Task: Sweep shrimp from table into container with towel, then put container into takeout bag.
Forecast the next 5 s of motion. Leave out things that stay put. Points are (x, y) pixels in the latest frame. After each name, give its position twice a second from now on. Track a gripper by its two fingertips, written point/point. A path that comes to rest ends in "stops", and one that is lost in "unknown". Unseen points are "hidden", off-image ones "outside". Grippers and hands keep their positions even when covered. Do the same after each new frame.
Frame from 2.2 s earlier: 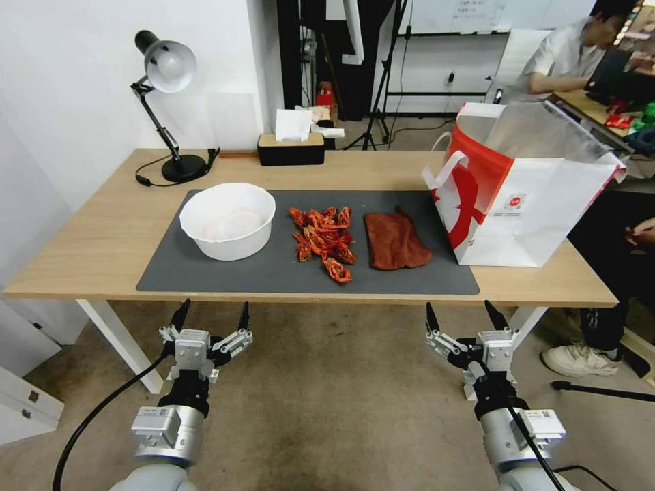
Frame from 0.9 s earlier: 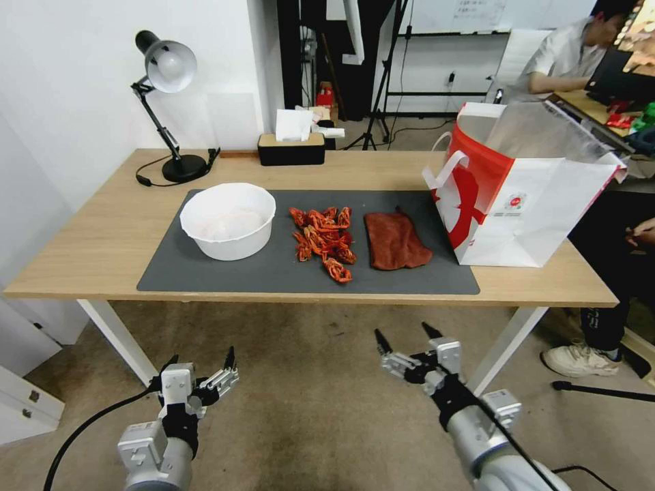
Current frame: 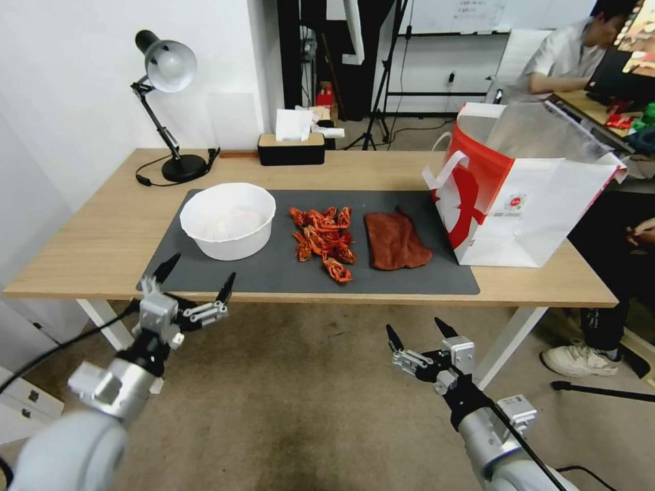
white plastic bowl: (228, 221) (228, 221) (228, 221) (228, 221) (228, 221) (228, 221) (230, 222) (232, 226) (248, 278) (274, 361) (286, 367)
robot's left gripper: (177, 262)/(231, 279) (197, 202)/(229, 243) (217, 203)/(224, 248) (237, 209)/(227, 250) (235, 218)/(218, 254) (229, 236)/(219, 255) (217, 254)/(217, 254) (212, 254)/(212, 254) (228, 323)/(227, 323) (237, 396)/(236, 396) (242, 399)/(242, 399)
robot's right gripper: (437, 319)/(390, 326) (434, 321)/(386, 330) (431, 326)/(383, 334) (437, 329)/(390, 337) (436, 331)/(389, 338) (436, 334)/(390, 339) (437, 336)/(390, 341) (438, 337)/(391, 342) (438, 337)/(390, 342) (440, 336)/(391, 341) (444, 326)/(394, 331)

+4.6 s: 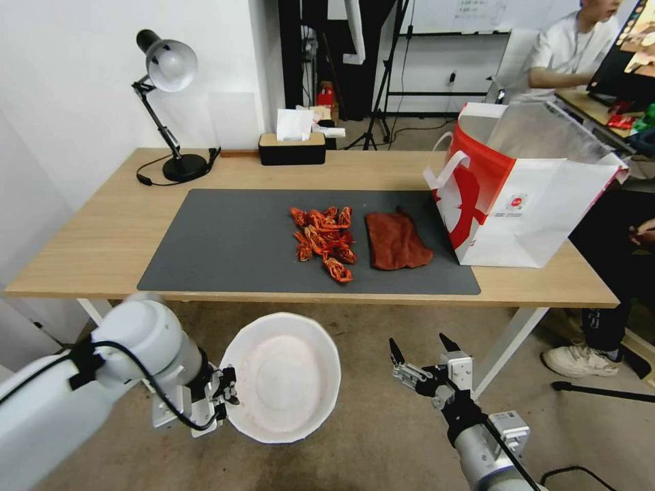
white plastic bowl: (279, 377) (288, 364) (309, 346) (321, 345) (324, 339) (326, 339) (325, 342) (321, 340) (318, 335) stops
reddish-brown towel: (395, 240) (395, 240) (395, 240) (395, 240) (395, 240) (395, 240) (394, 239) (381, 220) (363, 198) (352, 190) (348, 199)
robot's left gripper: (235, 401)/(235, 401) (247, 393)/(247, 393) (273, 365)/(272, 365) (285, 369)/(285, 370) (289, 360)/(288, 360) (291, 361)/(291, 361) (287, 366)/(287, 366) (288, 365)/(287, 366) (284, 359)/(284, 359) (285, 353)/(285, 354) (281, 351)/(281, 351)
robot's right gripper: (441, 335)/(392, 340) (445, 320)/(394, 325) (431, 281)/(385, 289) (429, 235)/(388, 238) (414, 226)/(376, 228) (414, 233)/(376, 232) (404, 238)/(383, 237) (387, 222)/(383, 222) (366, 191)/(363, 193) (353, 184)/(350, 187) (351, 197)/(348, 199)

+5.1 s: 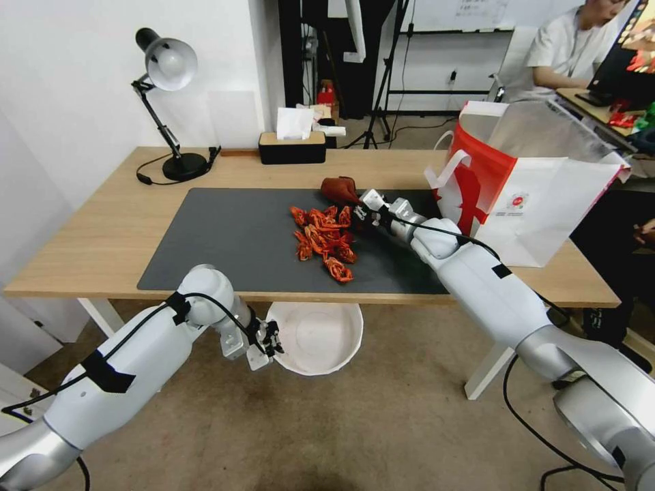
reddish-brown towel: (348, 202) (348, 208) (347, 214) (355, 221) (359, 232) (361, 243) (360, 249) (356, 258) (349, 269) (350, 288) (351, 308)
pile of red shrimp: (324, 240) (323, 240) (321, 242) (318, 244) (316, 248) (313, 253) (310, 262) (307, 272) (305, 279) (304, 284) (305, 286)
robot's right gripper: (351, 199)/(348, 201) (352, 205)/(350, 207) (351, 211)/(349, 214) (357, 220)/(354, 223) (358, 230)/(356, 233) (362, 245)/(361, 248) (359, 250)/(357, 253) (355, 259)/(354, 263) (348, 272)/(347, 276) (349, 289)/(348, 293) (353, 313)/(353, 318)

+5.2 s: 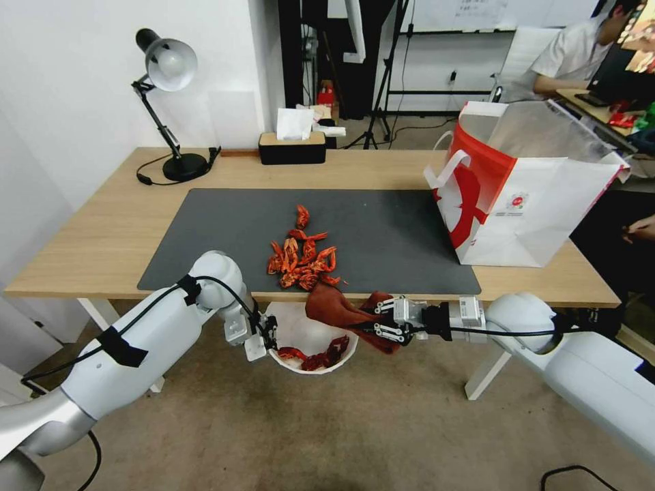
white plastic bowl: (311, 331) (308, 329) (312, 329) (316, 328) (309, 329) (307, 331) (304, 333) (305, 333) (302, 332) (296, 330) (294, 329)
reddish-brown towel: (351, 316) (352, 329) (359, 323) (361, 242) (334, 196) (327, 202) (321, 207) (321, 214) (321, 221) (316, 229) (314, 236)
robot's left gripper: (274, 348)/(274, 348) (271, 347)/(270, 347) (272, 346)/(272, 347) (279, 344)/(279, 344) (271, 346)/(271, 346) (267, 351)/(267, 351) (267, 352)/(267, 352) (269, 351)/(268, 351) (268, 350)/(268, 350) (260, 350)/(260, 350) (257, 347)/(257, 347)
robot's right gripper: (353, 317)/(352, 322) (353, 331)/(353, 336) (359, 340)/(359, 346) (367, 226)/(365, 230) (335, 193)/(333, 196) (333, 197)/(331, 200) (323, 205)/(321, 208) (322, 215)/(321, 218) (323, 224)/(322, 227) (318, 233)/(318, 236) (319, 241)/(319, 245)

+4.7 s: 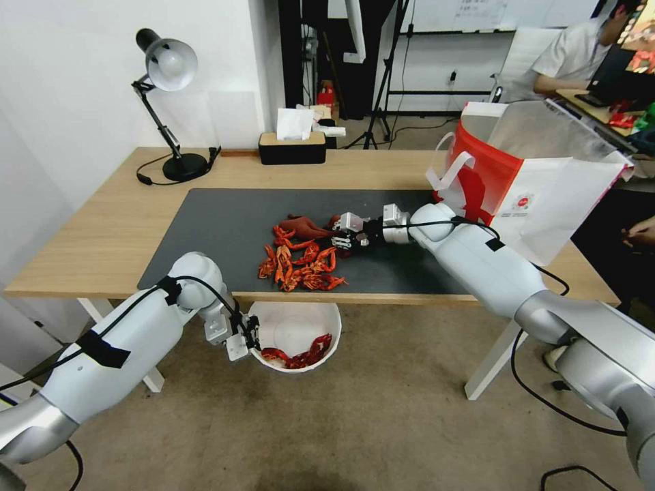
reddish-brown towel: (313, 232) (314, 239) (316, 245) (315, 251) (315, 255) (315, 259) (314, 265) (315, 272) (314, 289) (312, 307) (312, 318)
pile of red shrimp: (298, 293) (297, 295) (296, 299) (294, 303) (293, 310) (292, 319) (288, 322) (286, 327) (284, 330) stops
robot's right gripper: (318, 236)/(317, 240) (319, 244)/(319, 247) (319, 251)/(319, 255) (320, 256)/(319, 260) (319, 260)/(319, 264) (320, 264)/(320, 268) (317, 268)/(317, 272) (317, 278)/(317, 282) (316, 289)/(316, 293) (319, 313)/(319, 317) (319, 320)/(320, 325)

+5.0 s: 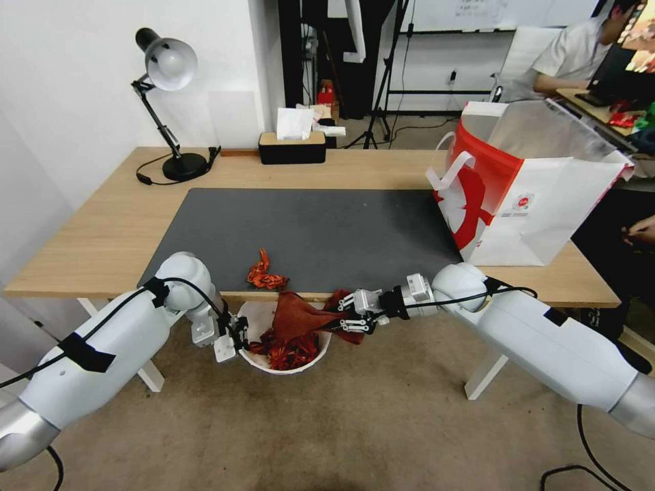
white plastic bowl: (285, 331) (280, 333) (270, 335) (264, 334) (260, 333) (259, 332) (258, 331) (254, 332) (258, 336) stops
reddish-brown towel: (312, 318) (297, 278) (280, 221) (280, 229) (275, 245) (267, 267) (260, 289) (260, 326) (321, 267) (363, 229) (369, 233)
pile of red shrimp: (280, 331) (278, 332) (271, 333) (267, 333) (264, 336) (263, 341) (261, 346) (258, 347) (262, 350) stops
robot's left gripper: (246, 348)/(246, 348) (241, 351)/(241, 351) (233, 353)/(233, 354) (224, 353)/(224, 353) (223, 352)/(223, 352) (223, 350)/(223, 351) (220, 351)/(220, 351) (216, 351)/(216, 352) (218, 355)/(218, 355) (222, 358)/(222, 358) (222, 360)/(222, 360)
robot's right gripper: (319, 320)/(320, 325) (302, 267)/(301, 272) (283, 220)/(281, 224) (288, 227)/(287, 230) (274, 242)/(273, 245) (273, 269)/(273, 272) (268, 294)/(268, 298) (267, 328)/(268, 333) (289, 232)/(287, 236) (373, 214)/(362, 217) (397, 214)/(364, 222)

